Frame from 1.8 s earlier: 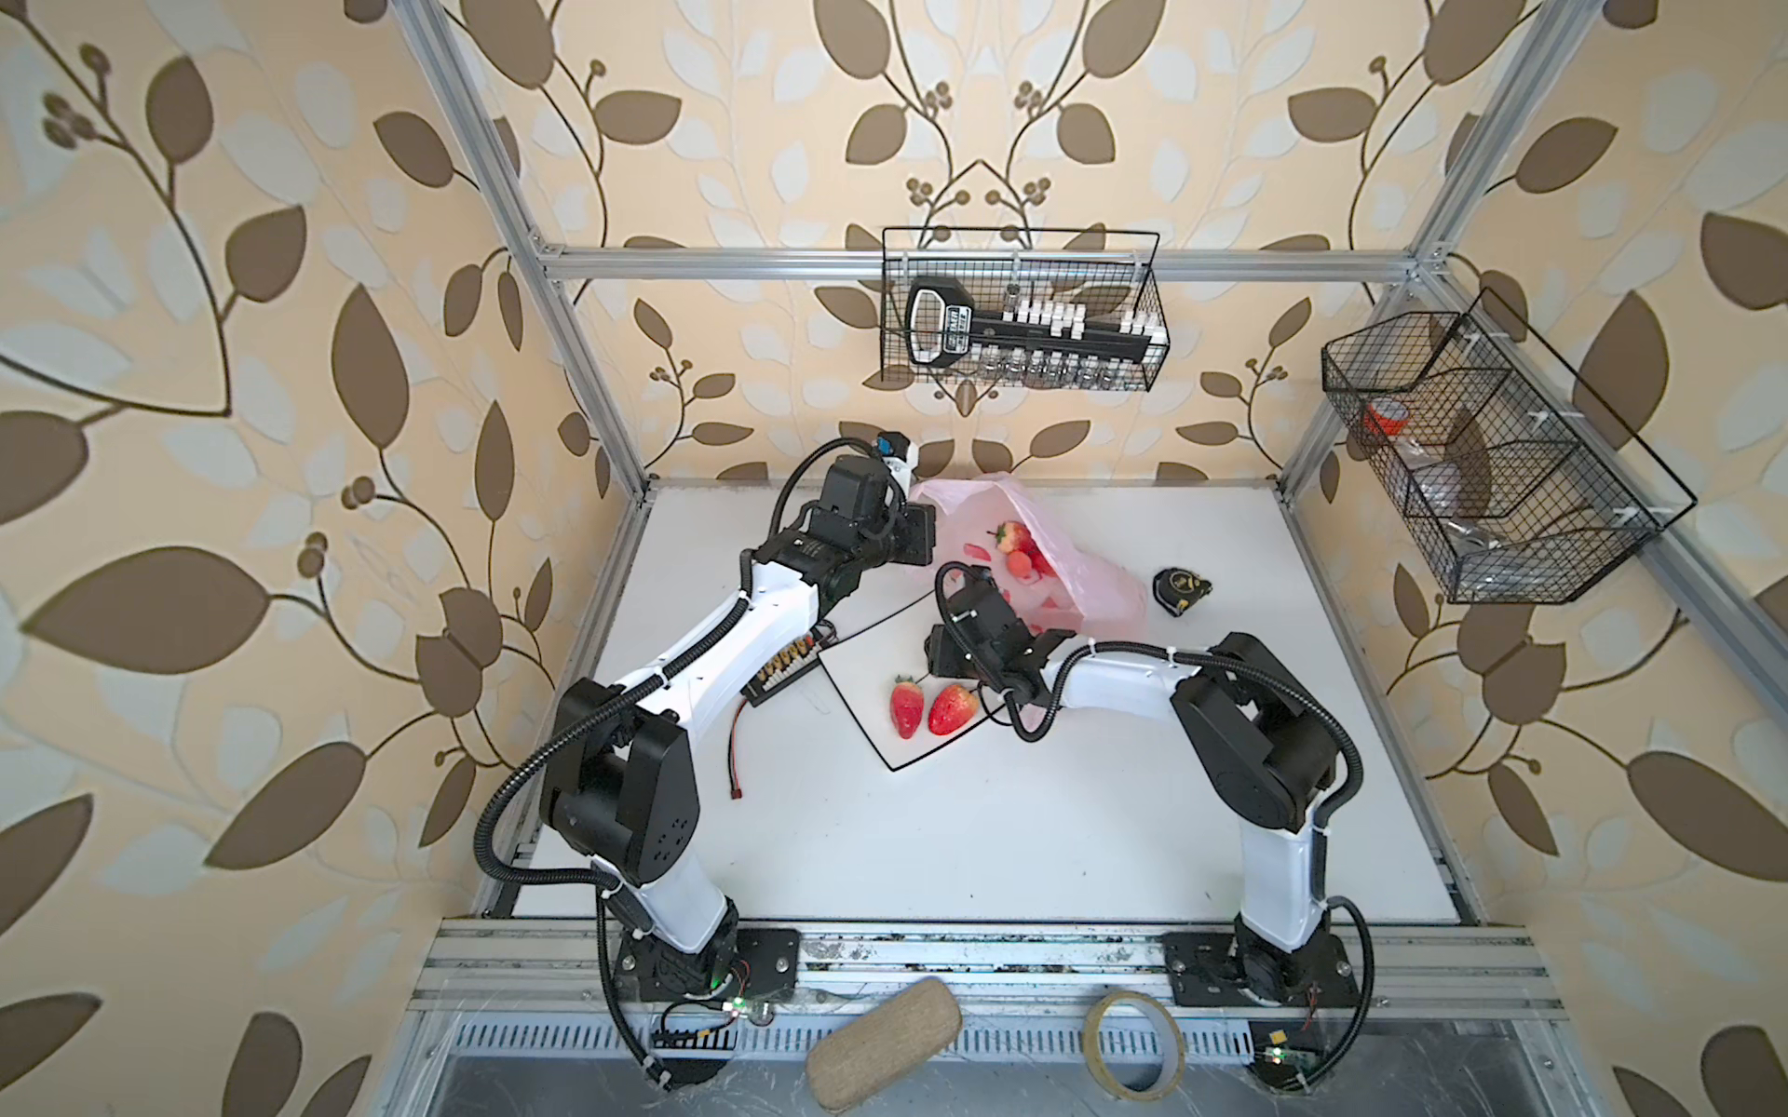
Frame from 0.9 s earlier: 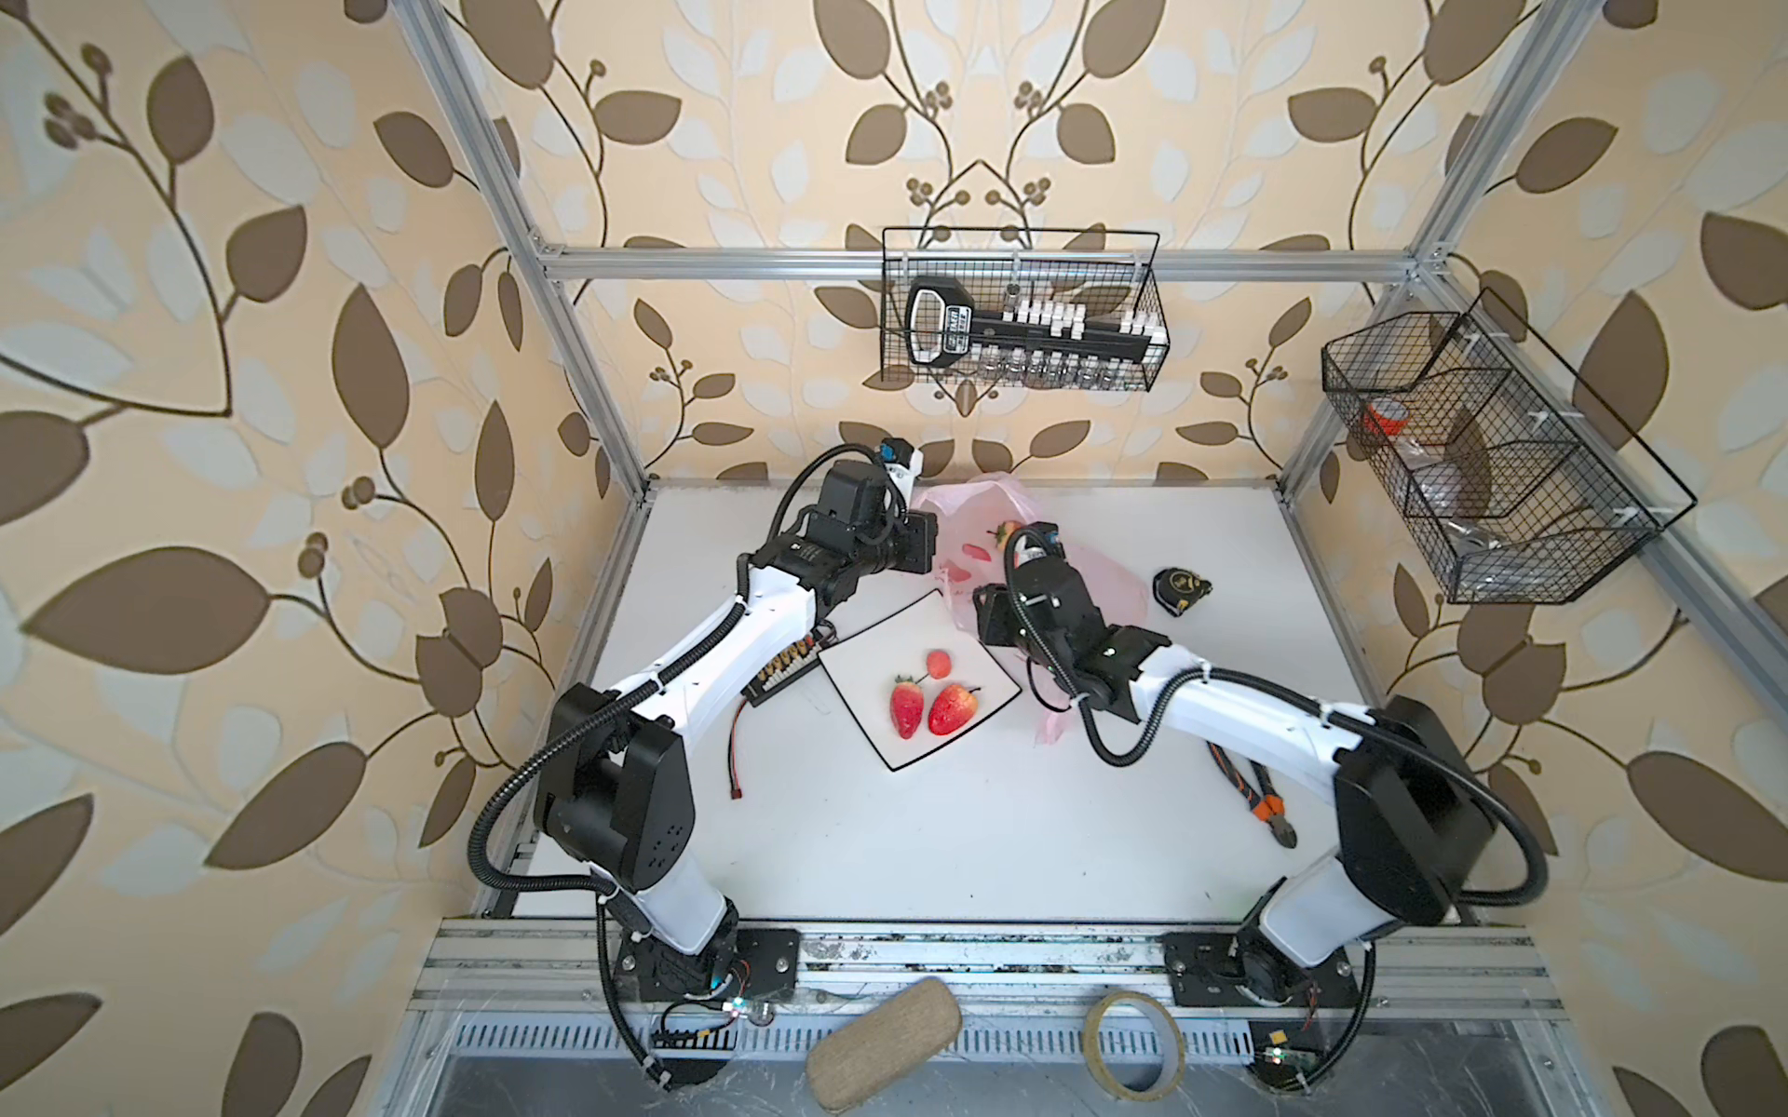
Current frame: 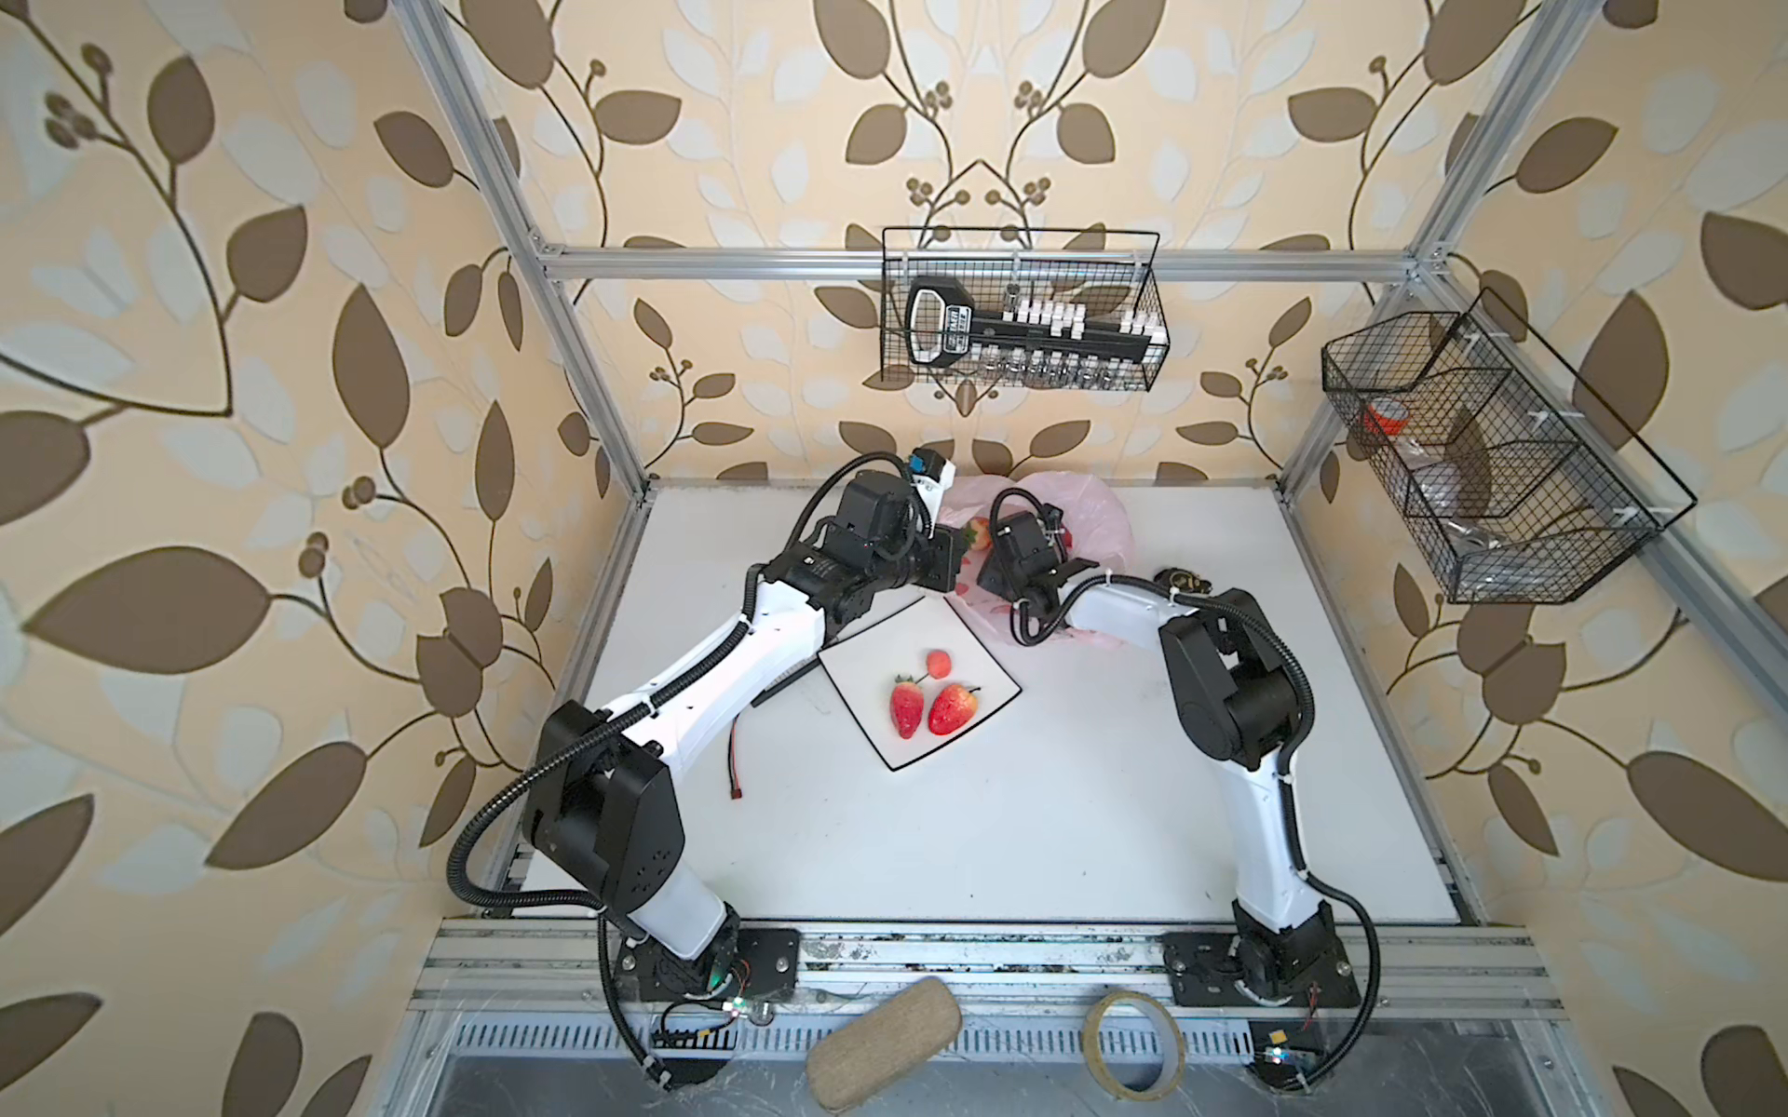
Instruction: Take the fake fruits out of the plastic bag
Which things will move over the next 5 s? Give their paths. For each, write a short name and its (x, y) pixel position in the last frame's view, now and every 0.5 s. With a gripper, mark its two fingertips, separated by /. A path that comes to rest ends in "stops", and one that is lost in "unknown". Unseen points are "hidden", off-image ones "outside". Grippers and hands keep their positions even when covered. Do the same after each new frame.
small round red fruit: hidden hidden hidden hidden hidden (1020, 603) (968, 650) hidden hidden hidden (961, 659)
robot's left gripper: (964, 544)/(966, 544) (996, 546)/(998, 547) (1009, 549)/(1011, 549) (973, 556)/(975, 557) (965, 550)/(967, 550) (934, 529)/(936, 529) stops
robot's right gripper: (990, 566)/(1025, 583) (981, 554)/(1016, 576) (984, 556)/(1004, 571) (1016, 559)/(1031, 570) (1037, 555)/(1052, 567) (1009, 590)/(1027, 594) (956, 666)/(976, 662) (945, 647)/(966, 644) (949, 669)/(980, 664) (944, 664)/(986, 656) (977, 652)/(1011, 638)

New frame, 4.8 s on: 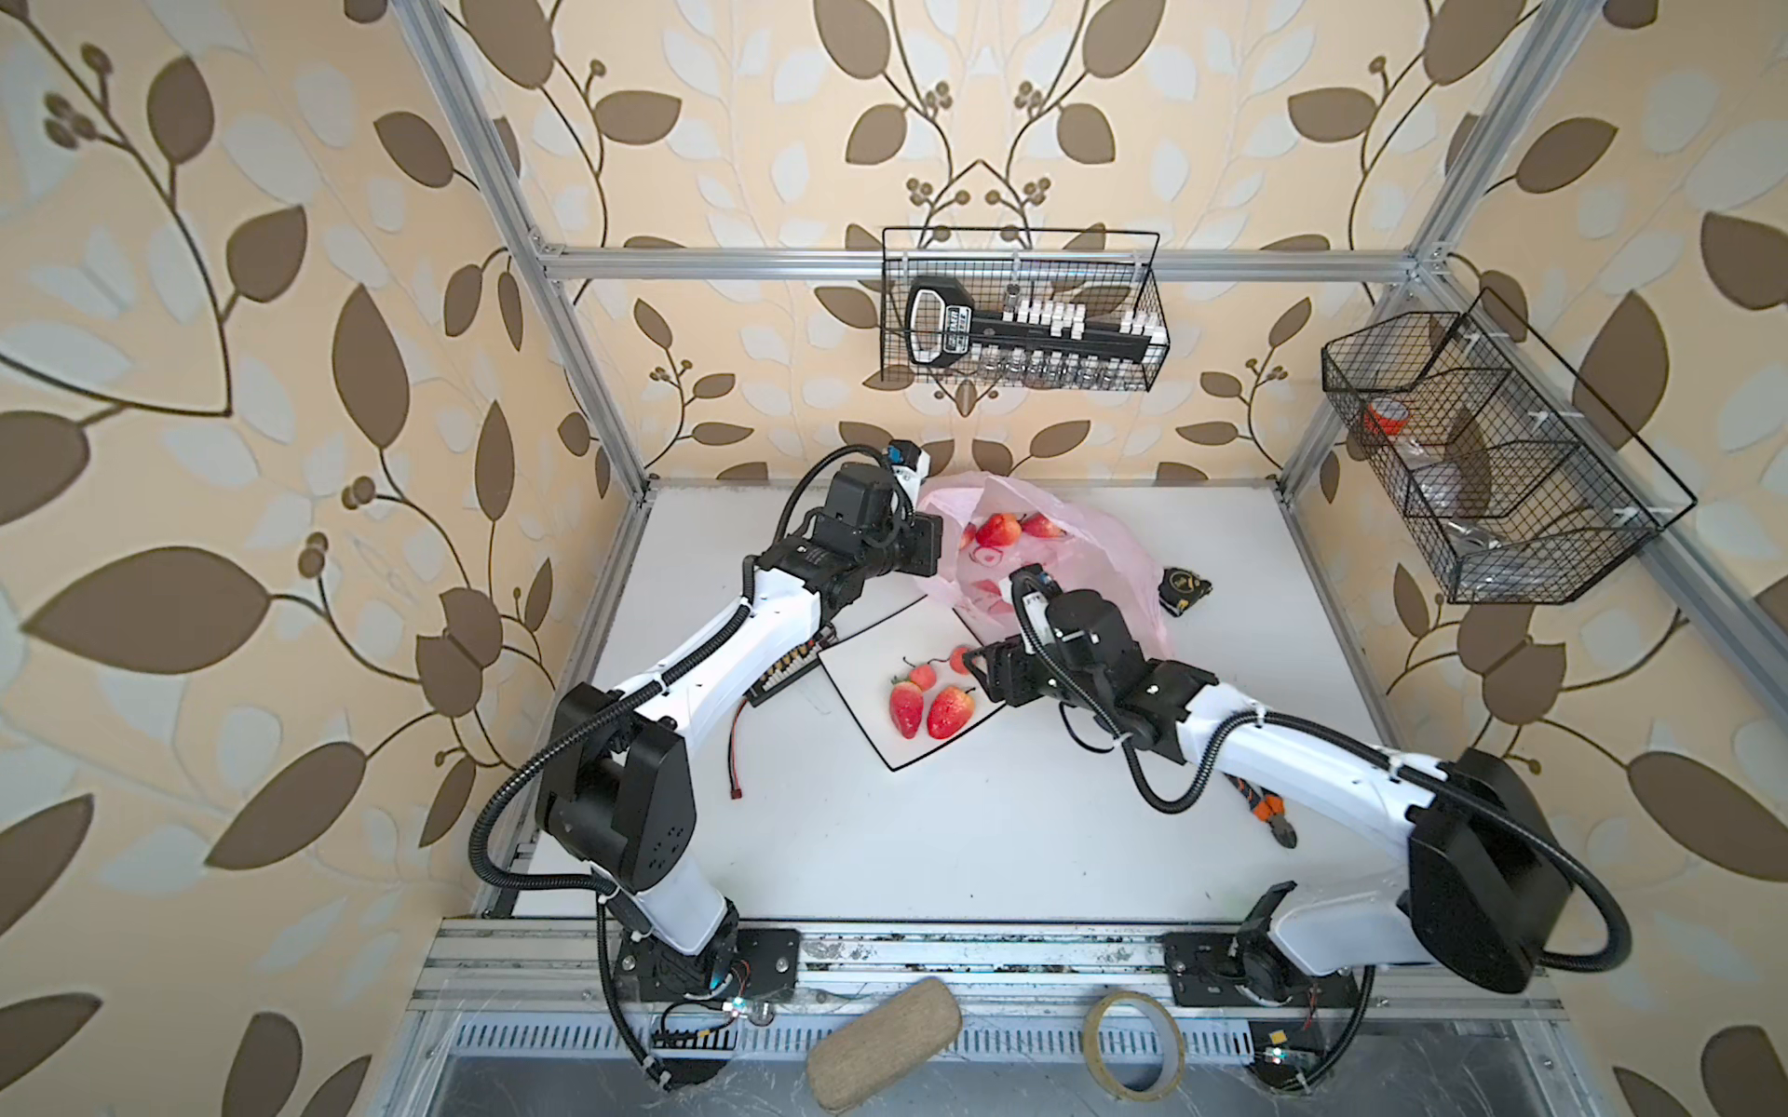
large red-yellow strawberry: (995, 531) (989, 535) (983, 540) (978, 545) (968, 529) hidden hidden (1031, 528) (1031, 523) (1037, 524) (1045, 531)
robot's left gripper: (938, 530)/(940, 531) (938, 530)/(940, 531) (939, 530)/(940, 531) (948, 533)/(949, 534) (960, 536)/(961, 536) (1001, 514)/(1003, 514) (1062, 544)/(1063, 545) (1048, 546)/(1049, 547) (996, 530)/(997, 531) (980, 522)/(1025, 544) (832, 481)/(886, 453)
robot's right gripper: (964, 660)/(1002, 647) (1018, 595)/(1043, 590) (982, 557)/(1004, 563) (974, 551)/(999, 574) (970, 532)/(991, 565) (994, 536)/(1014, 576) (995, 531)/(1013, 568) (1022, 541)/(1033, 563) (1062, 542)/(1073, 564) (1034, 532)/(1049, 561) (1025, 539)/(1042, 569)

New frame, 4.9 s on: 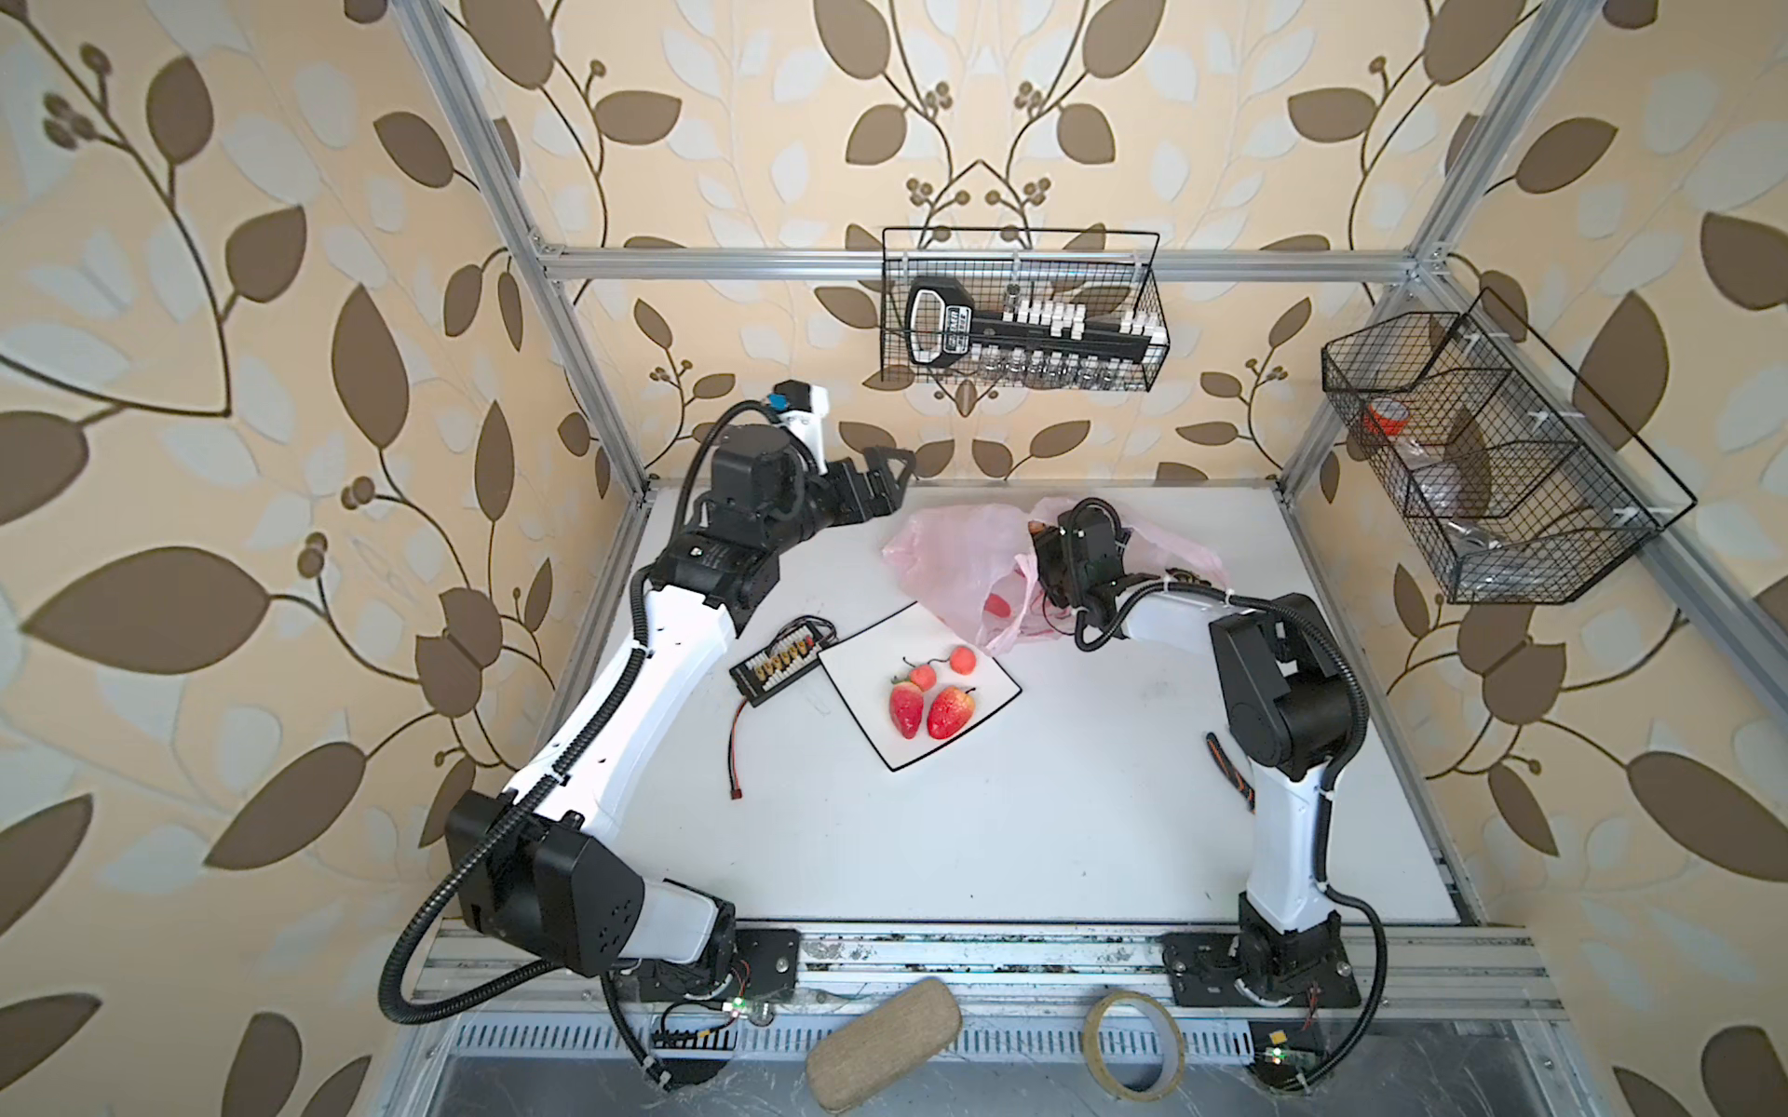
pink plastic bag: (1037, 572) (1037, 572) (1038, 574) (1055, 586) (1120, 624) (1118, 637) (1098, 640) stops
large red-yellow strawberry: (1045, 531) (1045, 531) (1048, 531) hidden hidden (1140, 659) (1138, 658) (1136, 656) stops
robot's left gripper: (853, 472)/(913, 460) (863, 586)/(890, 533) (892, 566)/(898, 527) (940, 513)/(941, 511) (1077, 515)/(1078, 514) (1031, 516)/(1040, 509) (948, 518)/(1002, 495) (984, 587)/(1033, 643) (1075, 730)/(1066, 820) (1083, 758)/(1064, 818) (1081, 760)/(1080, 762)
robot's right gripper: (1026, 539)/(1043, 569) (1021, 540)/(1038, 570) (1016, 542)/(1034, 571) (1048, 540)/(1067, 572) (1102, 570)/(1125, 605) (1122, 604)/(1148, 642) stops

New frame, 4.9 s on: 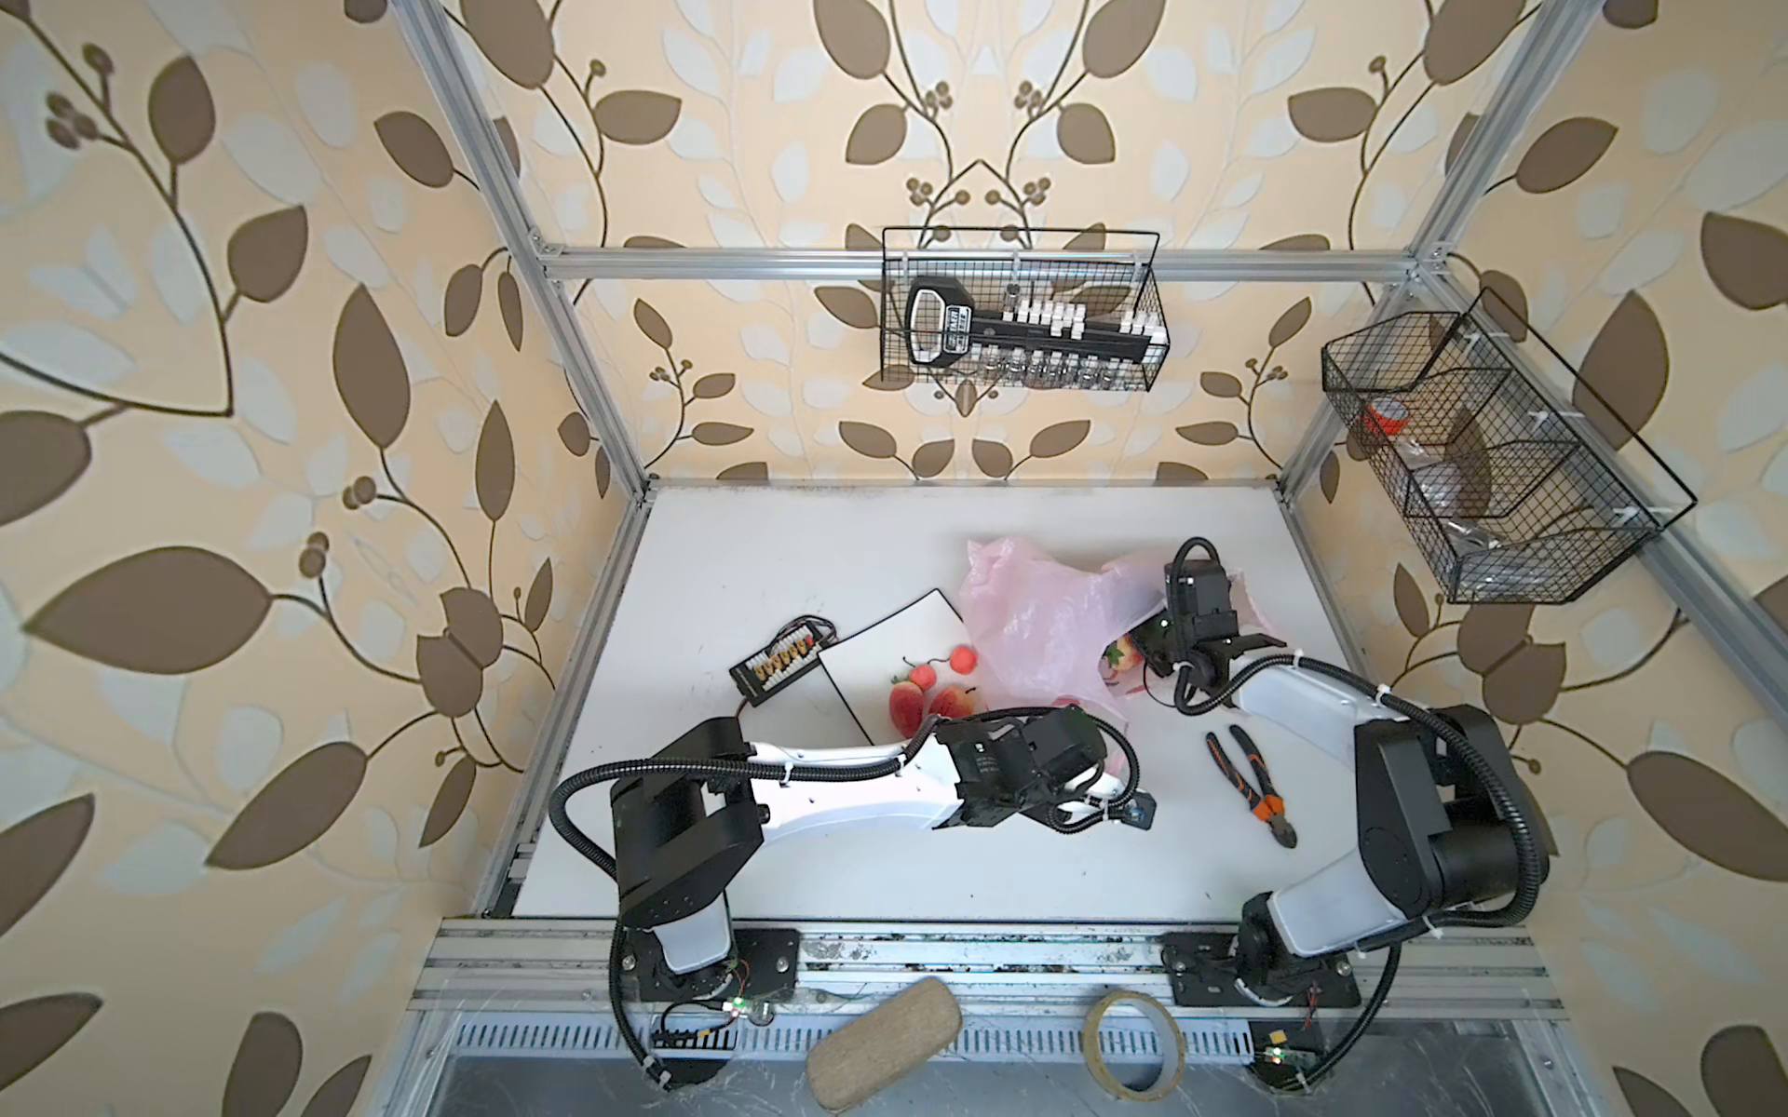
pink plastic bag: (1090, 637) (1103, 627) (1111, 610) (1107, 617) (1100, 627) (1096, 630) (1092, 628) (1095, 624) (1098, 607) (1098, 581) (1105, 579)
large red-yellow strawberry: (1123, 659) (1120, 651) (1120, 651) (1119, 652) (1112, 648) hidden hidden hidden hidden (1143, 584) (1057, 612)
large red strawberry: hidden hidden (1098, 620) (1097, 624) (1094, 629) (1091, 631) (1090, 630) (1090, 625) (1094, 610) (1104, 584) (1099, 584)
robot's left gripper: (1077, 762)/(1075, 768) (1071, 674)/(1073, 676) (1022, 617)/(1024, 618) (1059, 666)/(1060, 668) (1065, 692)/(1066, 694) (1065, 696)/(1066, 698) (1064, 694)/(1065, 696) (1059, 682)/(1060, 683) (1058, 629)/(1060, 630) (1040, 576)/(1042, 577) (1031, 550)/(1032, 551)
robot's right gripper: (1110, 602)/(1138, 638) (1112, 605)/(1143, 640) (1124, 624)/(1160, 659) (1106, 632)/(1144, 664) (1092, 645)/(1133, 668) (1096, 654)/(1134, 674) (1098, 642)/(1142, 667) (1105, 641)/(1135, 659) (1135, 630)/(1163, 650) (1130, 585)/(1156, 602) (1053, 623)/(1079, 617)

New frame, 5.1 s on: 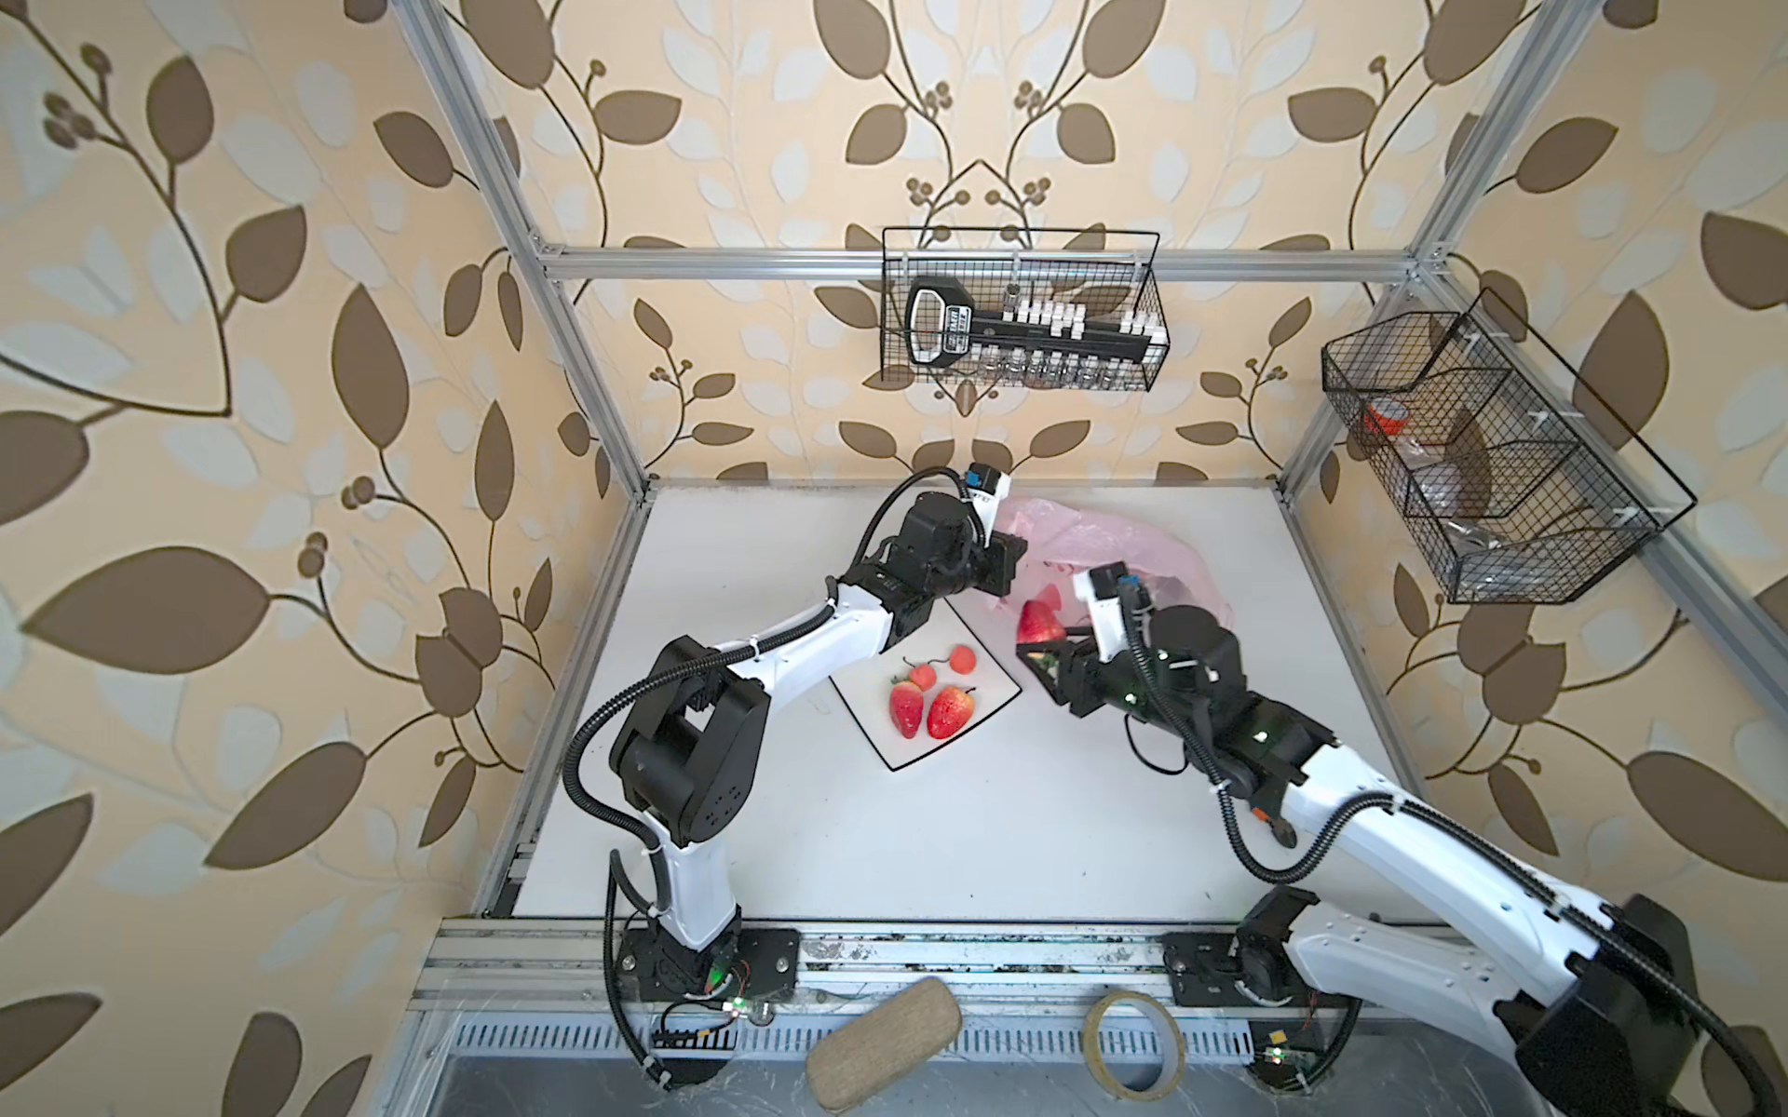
pink plastic bag: (1106, 578) (1096, 582) (1092, 579) (1089, 575) (1084, 570) (1087, 570) (1083, 569) (1079, 568) (1086, 570) (1086, 556) (1084, 542)
large red-yellow strawberry: (1039, 617) (957, 645) (942, 626) stops
robot's left gripper: (1021, 543)/(1023, 544) (999, 534)/(1001, 535) (993, 529)/(995, 530) (991, 534)/(993, 534) (983, 537)/(985, 537) (983, 513)/(985, 513) (985, 523)/(986, 523) (981, 537)/(983, 537) (1000, 528)/(1002, 528) (1012, 534)/(1014, 534) (1031, 553)/(1032, 553)
robot's right gripper: (1020, 649)/(1047, 638) (941, 672)/(970, 659) (930, 642)/(959, 632) (927, 634)/(956, 626) (919, 641)/(957, 628) (938, 644)/(978, 627) (1019, 616)/(1048, 608) (1057, 578)/(1080, 584) (1065, 574)/(1109, 587) (1078, 555)/(1126, 571) (1074, 540)/(1115, 549)

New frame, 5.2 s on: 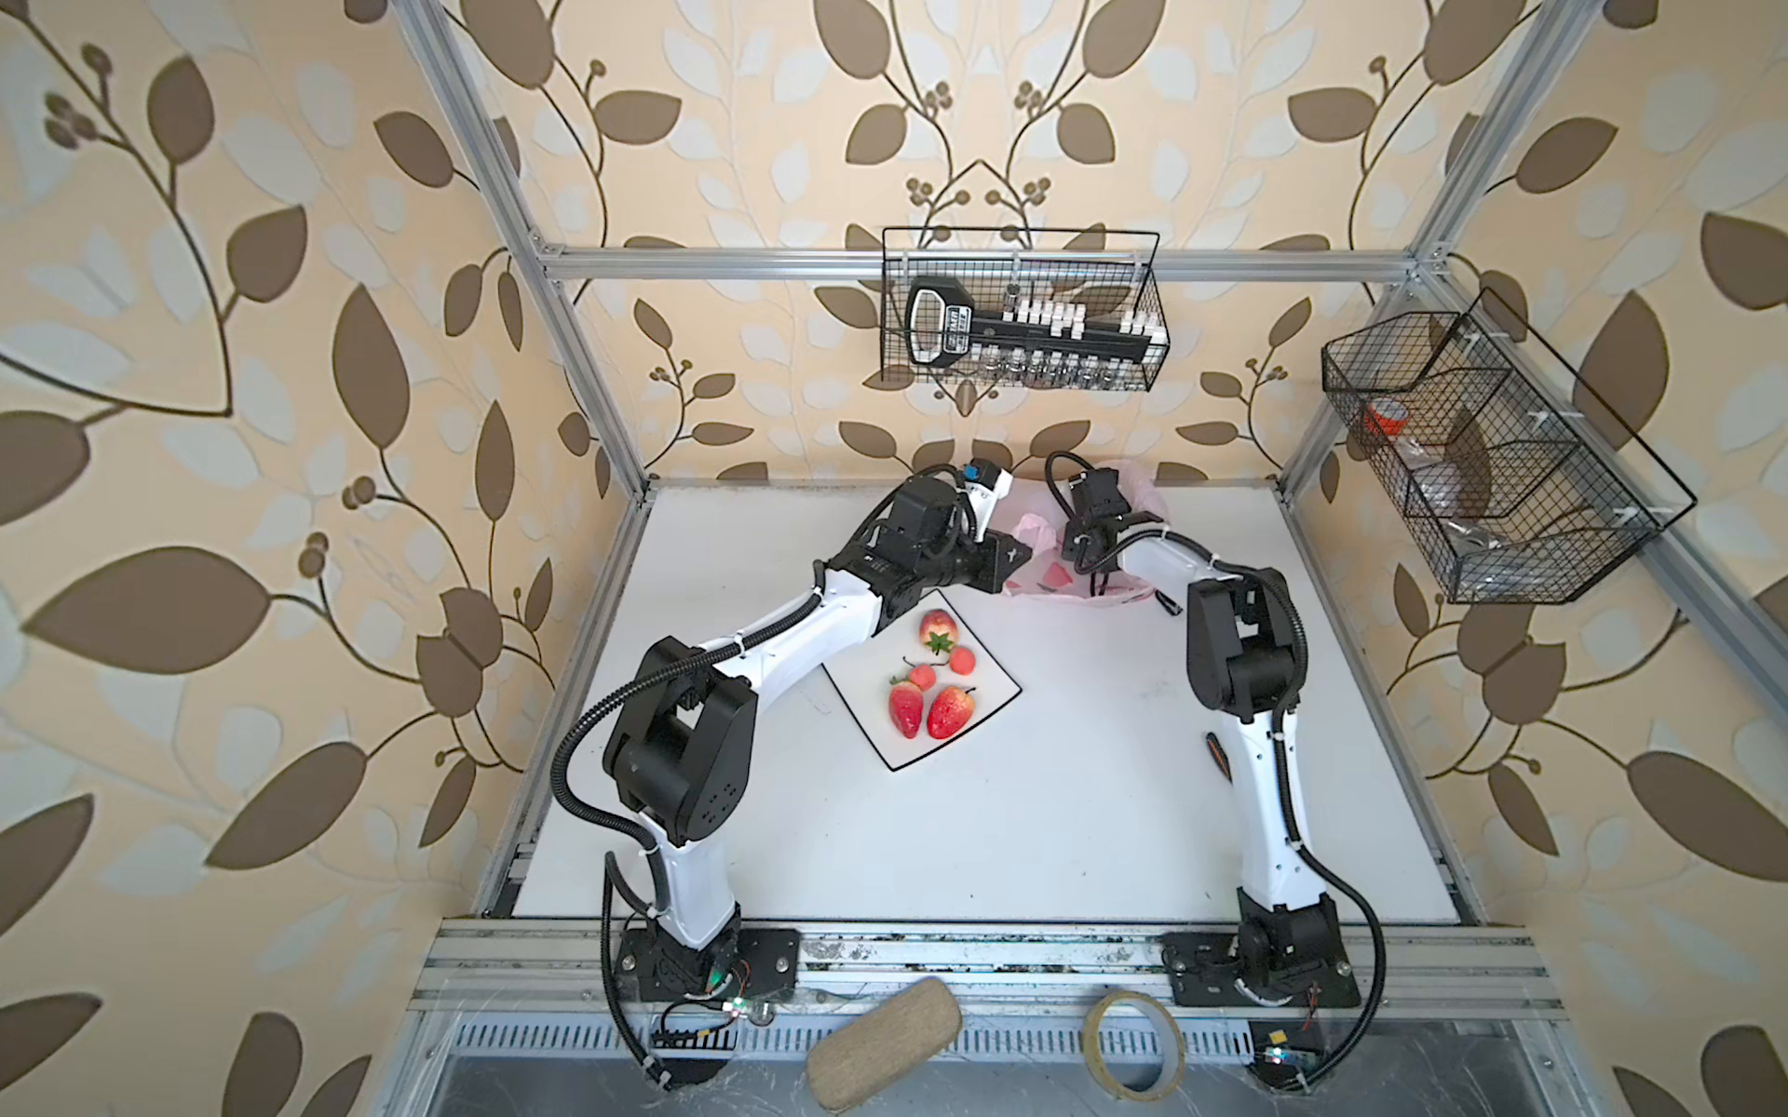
large red strawberry: hidden hidden hidden (1050, 554) (962, 609) (928, 631) hidden hidden hidden hidden (897, 645)
robot's left gripper: (1029, 553)/(1030, 553) (1009, 546)/(1010, 547) (992, 528)/(993, 528) (979, 523)/(980, 524) (969, 514)/(970, 514) stops
robot's right gripper: (1078, 542)/(1109, 548) (1078, 562)/(1106, 567) (1063, 556)/(1090, 562) (1047, 534)/(1071, 533) (930, 637)/(953, 624) (909, 654)/(933, 639) (875, 637)/(898, 620) (870, 651)/(902, 626) (881, 645)/(914, 615) (965, 660)/(1000, 641) (1065, 564)/(1084, 569)

